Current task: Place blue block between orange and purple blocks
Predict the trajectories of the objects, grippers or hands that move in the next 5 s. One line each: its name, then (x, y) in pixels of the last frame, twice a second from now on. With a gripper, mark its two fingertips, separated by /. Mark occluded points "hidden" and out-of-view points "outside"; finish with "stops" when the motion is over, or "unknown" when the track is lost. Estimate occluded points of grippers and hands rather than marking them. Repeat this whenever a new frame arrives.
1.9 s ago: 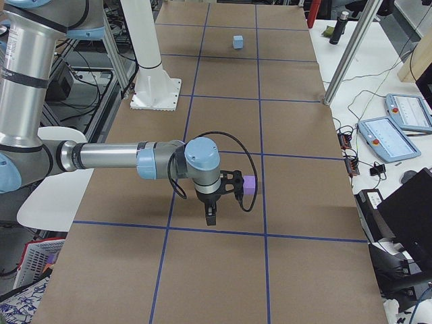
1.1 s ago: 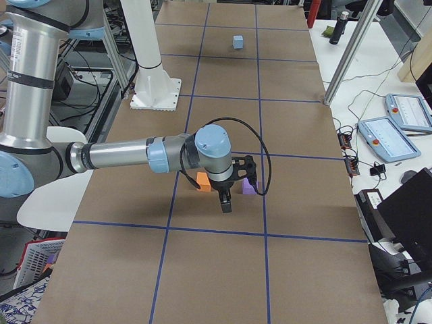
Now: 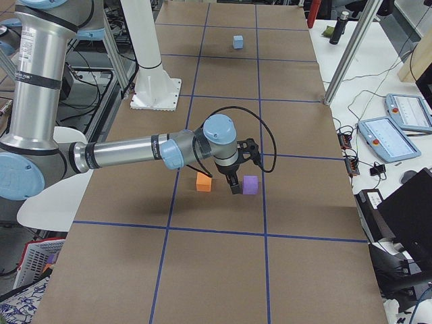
light blue block: (238, 42) (238, 42) (238, 42) (238, 42) (239, 42) (241, 42) (242, 48) (240, 66) (237, 77) (235, 87) (234, 93)
robot's left gripper: (239, 3)/(240, 6) (238, 20)/(239, 25) (238, 34)/(238, 40) (235, 39)/(234, 46) (236, 43)/(235, 49) (237, 44)/(237, 48) (241, 47)/(241, 52) (239, 72)/(238, 78) (235, 89)/(233, 94) (233, 92)/(231, 98) (243, 76)/(242, 85)

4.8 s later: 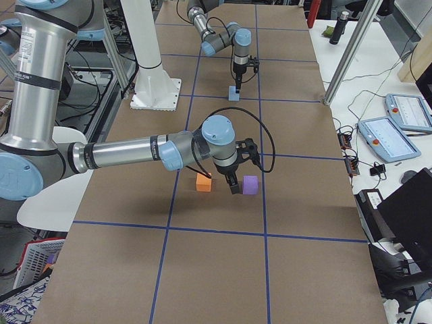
light blue block: (234, 93) hidden hidden hidden hidden (234, 93) (234, 93) (234, 93) (234, 93) (236, 95) (239, 110)
robot's left gripper: (238, 85)/(237, 94) (248, 58)/(246, 66) (253, 26)/(249, 33) outside/(248, 5) outside outside stops
robot's right gripper: (228, 169)/(235, 189) (232, 150)/(237, 170) (235, 122)/(238, 141) (231, 102)/(232, 118) (226, 86)/(227, 98) (231, 79)/(231, 89) (235, 82)/(236, 93) (234, 88)/(234, 97) (234, 91)/(235, 97) (236, 90)/(237, 96) (241, 102)/(243, 110)

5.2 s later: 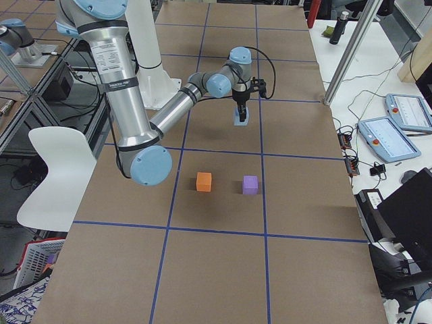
light blue block: (241, 116) (237, 141) (232, 165) (229, 179) (228, 183) (227, 183) (227, 183) (227, 183) hidden hidden hidden
robot's right gripper: (241, 113)/(242, 121) (233, 142)/(234, 152) (231, 166)/(231, 176) (231, 176)/(230, 187) (229, 178)/(228, 189) (229, 172)/(228, 187) (231, 168)/(232, 186) (229, 181)/(232, 203) (223, 189)/(225, 213) stops

